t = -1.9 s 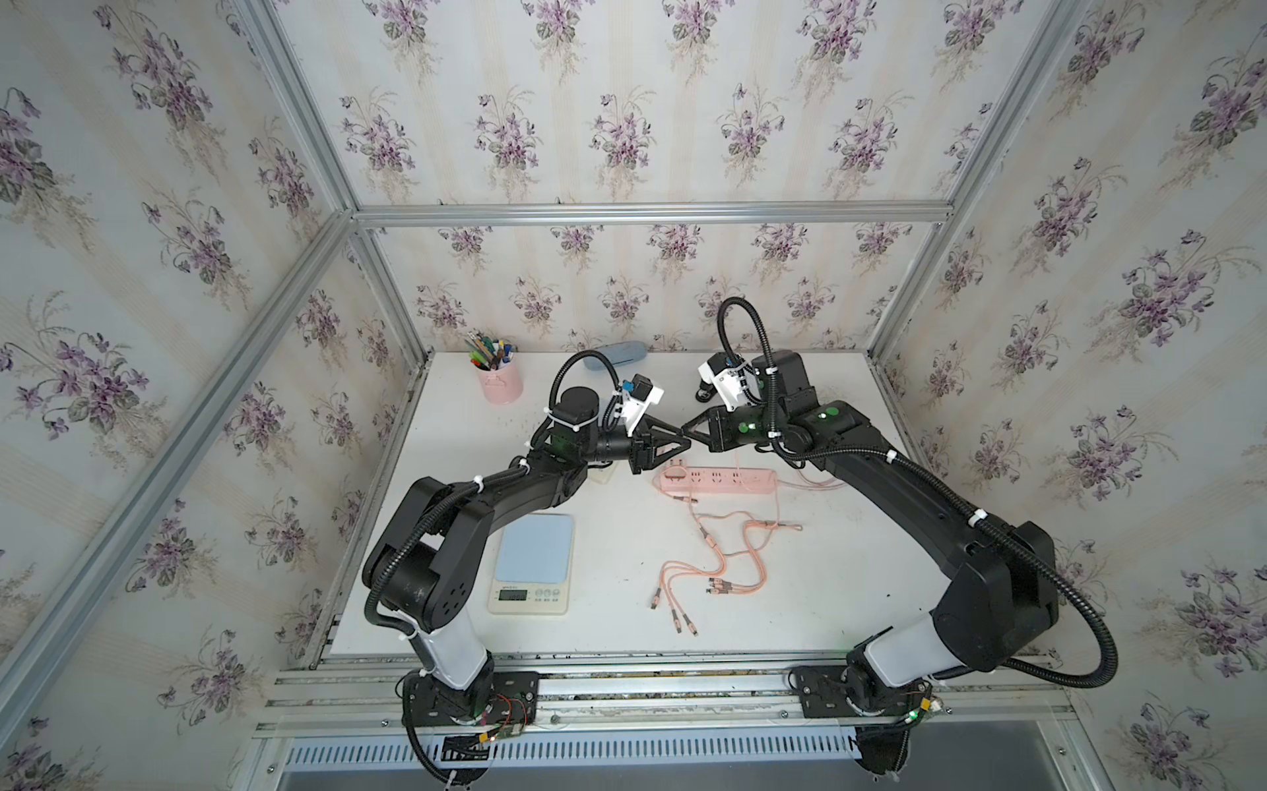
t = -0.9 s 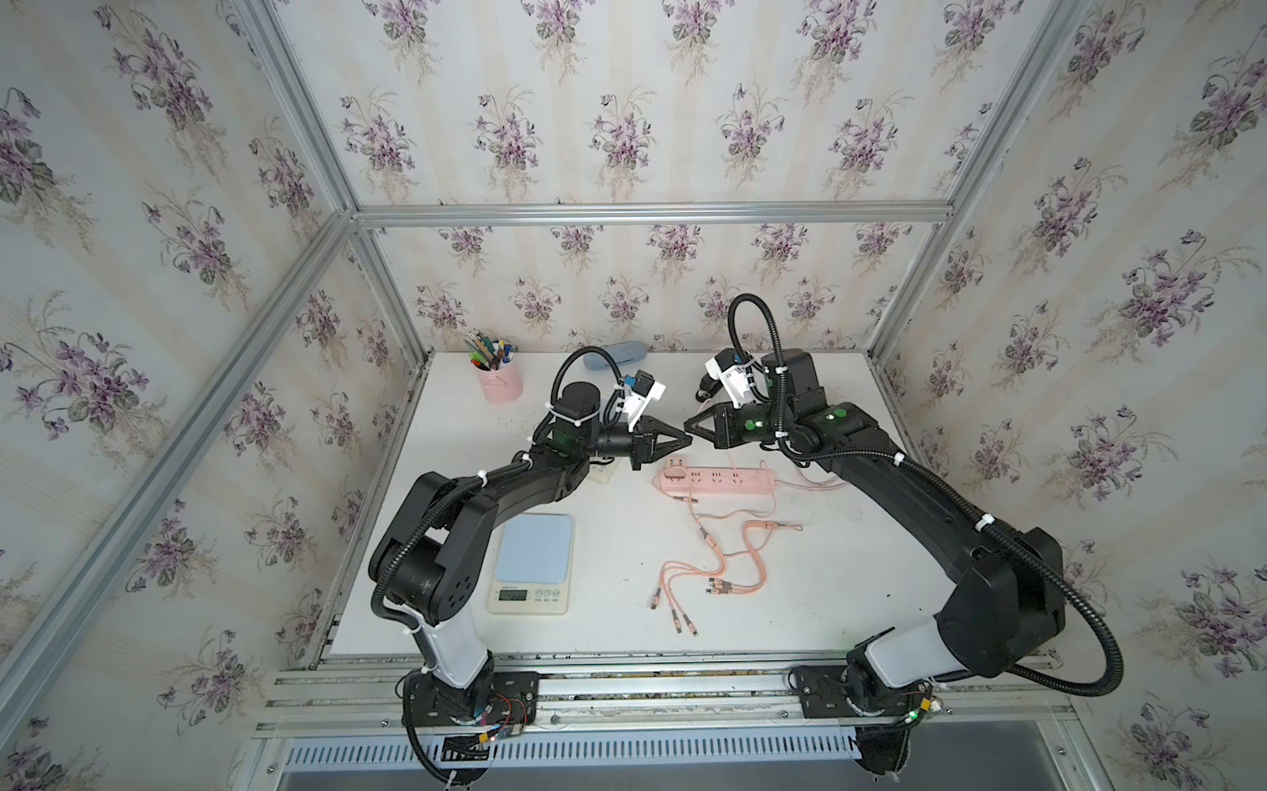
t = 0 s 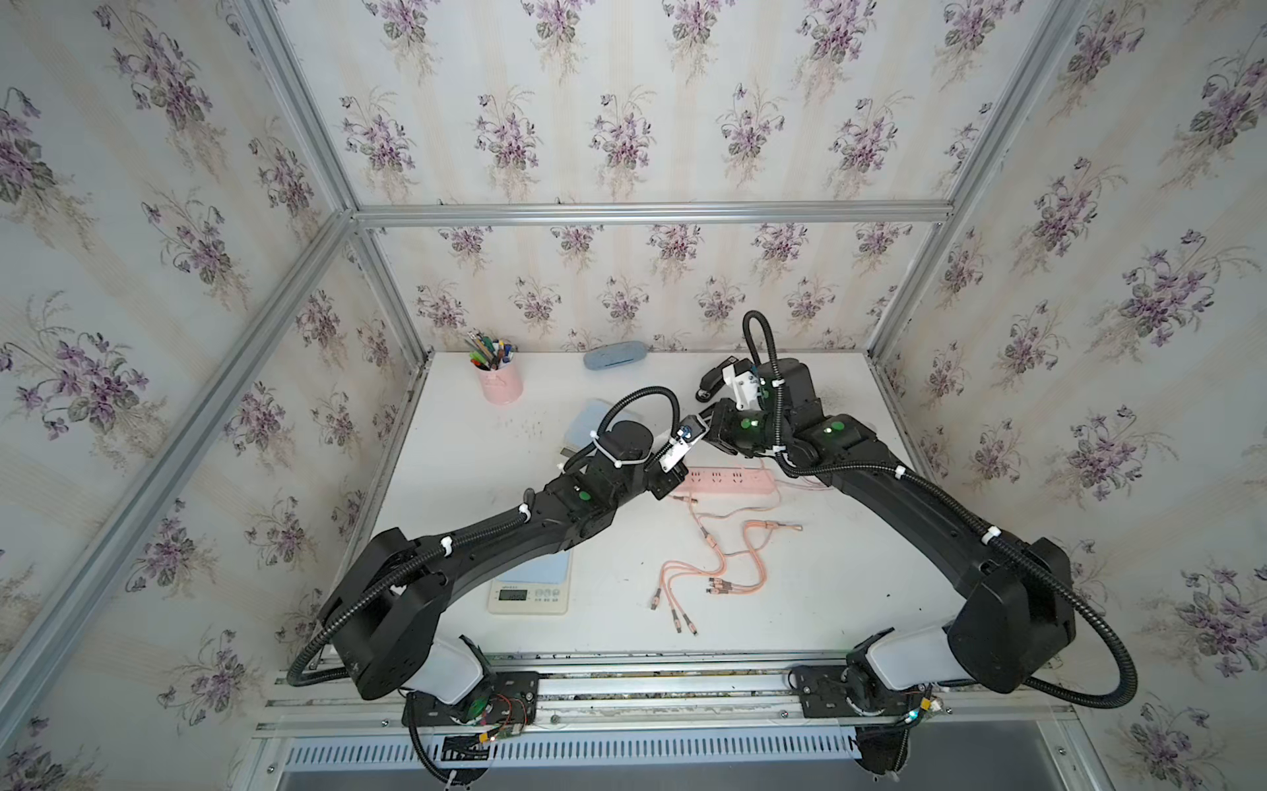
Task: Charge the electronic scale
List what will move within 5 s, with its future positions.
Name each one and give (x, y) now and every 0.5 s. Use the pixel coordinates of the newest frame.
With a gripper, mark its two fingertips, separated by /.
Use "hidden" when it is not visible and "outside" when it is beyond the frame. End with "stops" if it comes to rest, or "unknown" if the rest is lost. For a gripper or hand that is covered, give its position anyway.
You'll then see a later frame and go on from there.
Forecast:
left gripper: (691, 457)/(687, 471) (687, 465)/(685, 479) (687, 471)/(685, 485) (689, 478)/(687, 492) (687, 467)/(686, 478) (683, 455)/(683, 461) (683, 457)/(682, 464) (679, 458)/(675, 466) (670, 452)/(667, 460) stops
right gripper: (695, 415)/(697, 425) (695, 427)/(697, 437) (690, 434)/(694, 444) (686, 439)/(690, 449) (681, 434)/(684, 442) (676, 431)/(678, 437) (672, 439)/(674, 446) (675, 448)/(679, 456) (684, 444)/(688, 452) (673, 448)/(677, 459) (669, 452)/(673, 464)

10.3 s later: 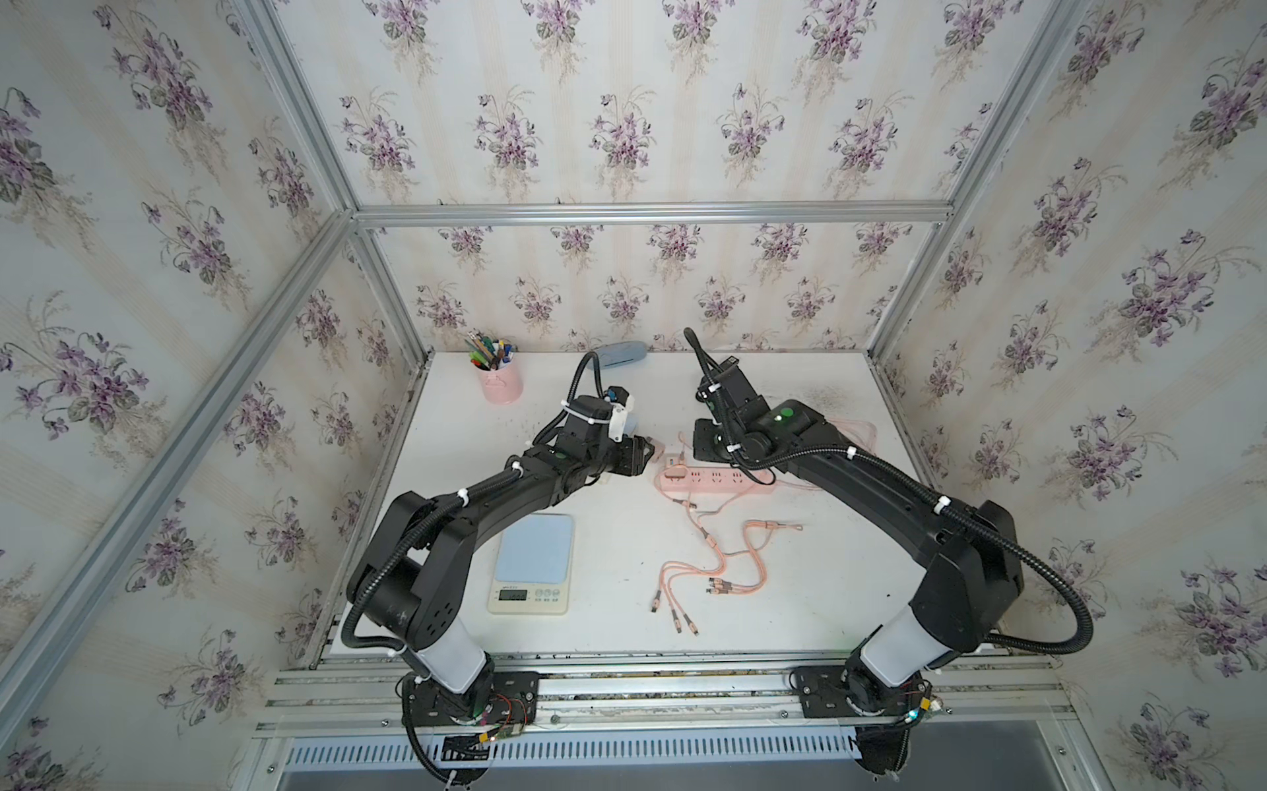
pink multi-head charging cable: (709, 560) (709, 560) (709, 560) (709, 560) (687, 552) (660, 525) (660, 537) (666, 542) stops
left gripper: (655, 445)/(649, 461) (659, 509)/(649, 527) (657, 586)/(647, 604) (667, 597)/(658, 613) (659, 569)/(651, 584) (642, 521)/(637, 529) (645, 525)/(639, 531) (646, 530)/(641, 536) (648, 529)/(644, 535) (649, 519)/(645, 524) (645, 476)/(643, 482)
right gripper: (693, 443)/(697, 457) (704, 537)/(710, 551) (701, 548)/(707, 564) (697, 540)/(705, 556) (707, 492)/(720, 513) (686, 491)/(699, 512) (658, 507)/(659, 525) (654, 521)/(658, 532) (663, 525)/(668, 533) (658, 520)/(664, 529) (665, 511)/(673, 524)

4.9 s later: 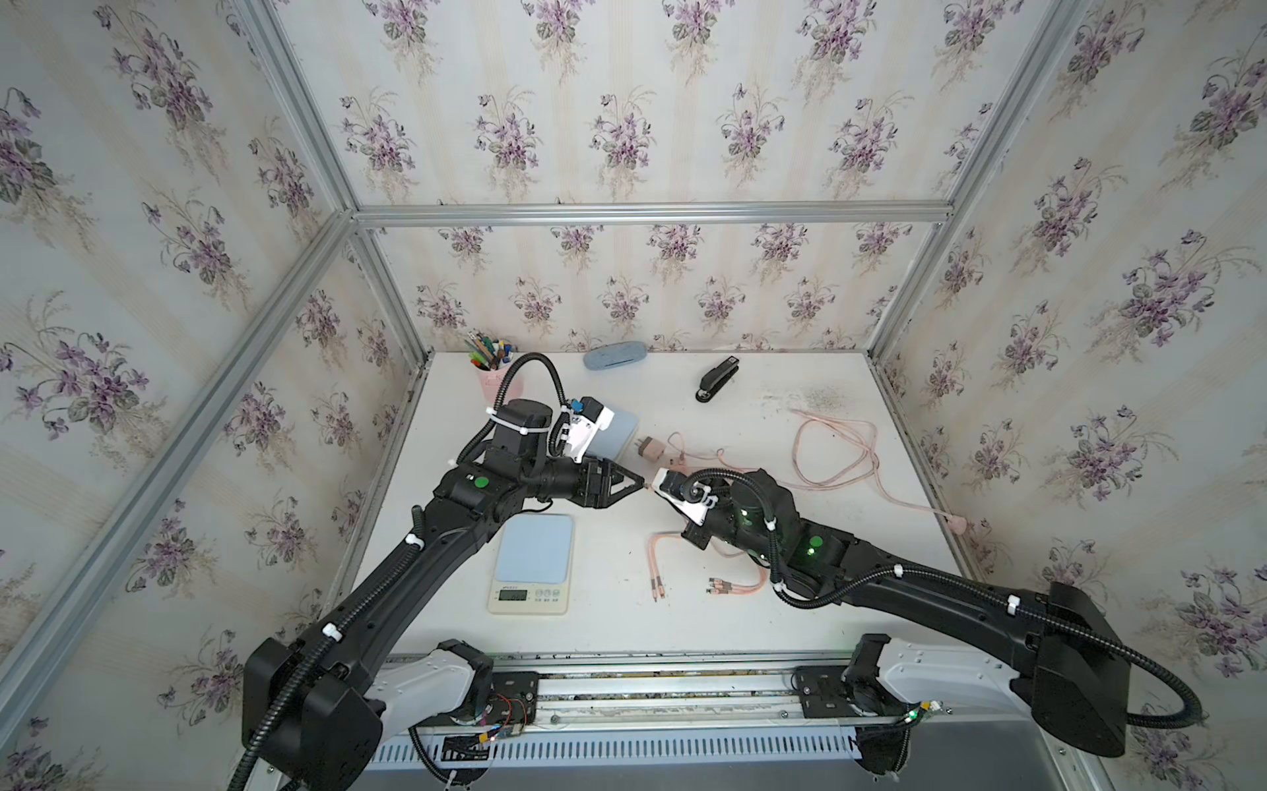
pink multi-head charging cable: (673, 536) (665, 528) (662, 526) (660, 524) (652, 517) (649, 520) stops
left gripper: (645, 481)/(643, 486) (641, 459)/(639, 465) (643, 464)/(641, 470) (645, 470)/(643, 476) (646, 473)/(644, 479) (639, 477)/(637, 483) (634, 474)/(632, 483) (628, 462)/(626, 473) (604, 421)/(601, 433) (606, 398)/(596, 410) (604, 415)/(592, 428)
right gripper: (667, 514)/(675, 526) (657, 500)/(665, 516) (653, 503)/(659, 514) (648, 506)/(653, 513) (649, 495)/(653, 503) (650, 498)/(656, 508) (636, 495)/(644, 505) (632, 487)/(639, 499) (612, 476)/(619, 487) stops

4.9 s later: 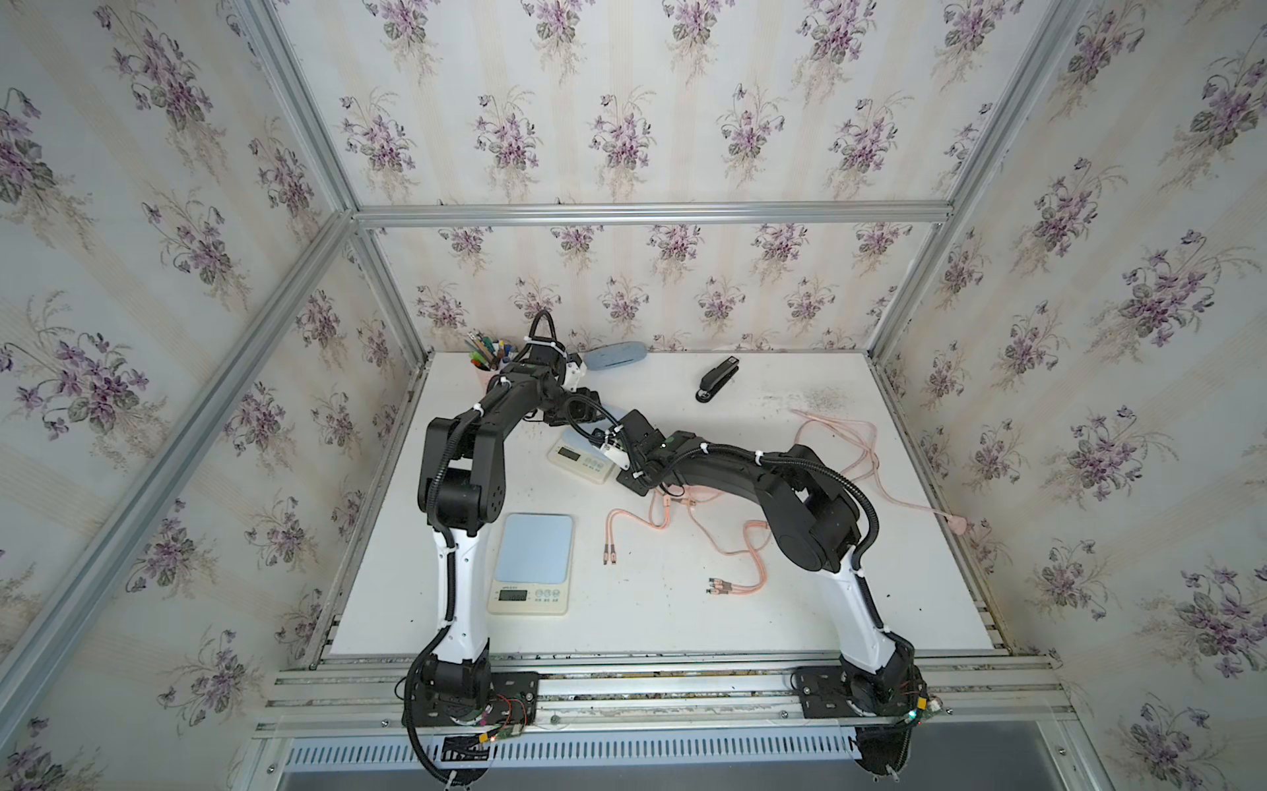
left gripper: (608, 409)/(596, 421) (590, 439)/(578, 457) (578, 432)/(570, 448) (568, 448)/(559, 466) (561, 448)/(552, 464) (558, 449)/(550, 465) (558, 454)/(550, 470) (559, 456)/(552, 472) (562, 459)/(554, 475) stops

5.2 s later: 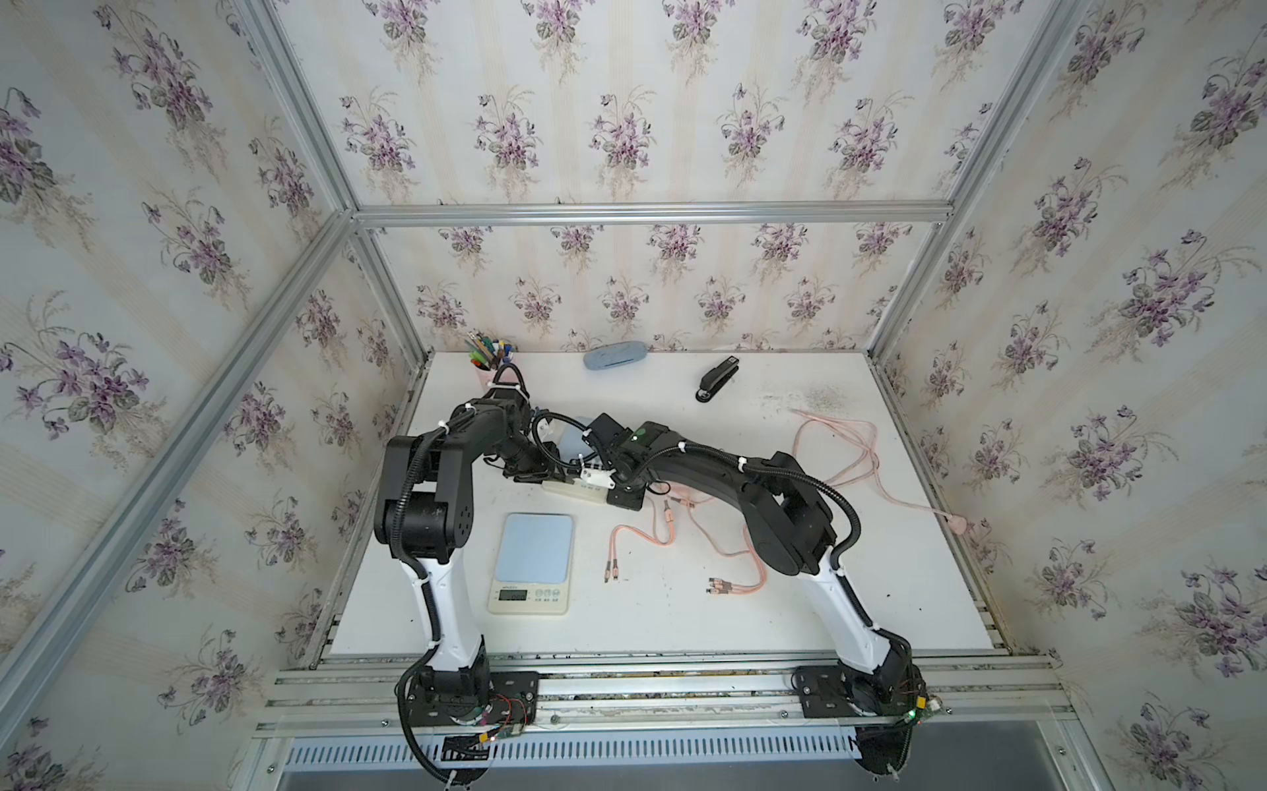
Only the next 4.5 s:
left gripper: (568, 467)/(560, 481) (570, 469)/(562, 483) (566, 460)/(559, 475) (554, 435)/(548, 451) (558, 423)/(554, 439) (647, 433)/(628, 443) (657, 449)/(636, 453) (655, 460)/(635, 463) (641, 450)/(621, 454) (626, 437)/(606, 443)
right gripper: (604, 490)/(610, 498) (601, 488)/(607, 496) (594, 487)/(601, 495) (578, 471)/(586, 481) (608, 435)/(618, 447) (667, 392)/(675, 403) (695, 399)/(703, 413) (714, 398)/(722, 412) (728, 393)/(734, 405) (726, 401)/(731, 409)

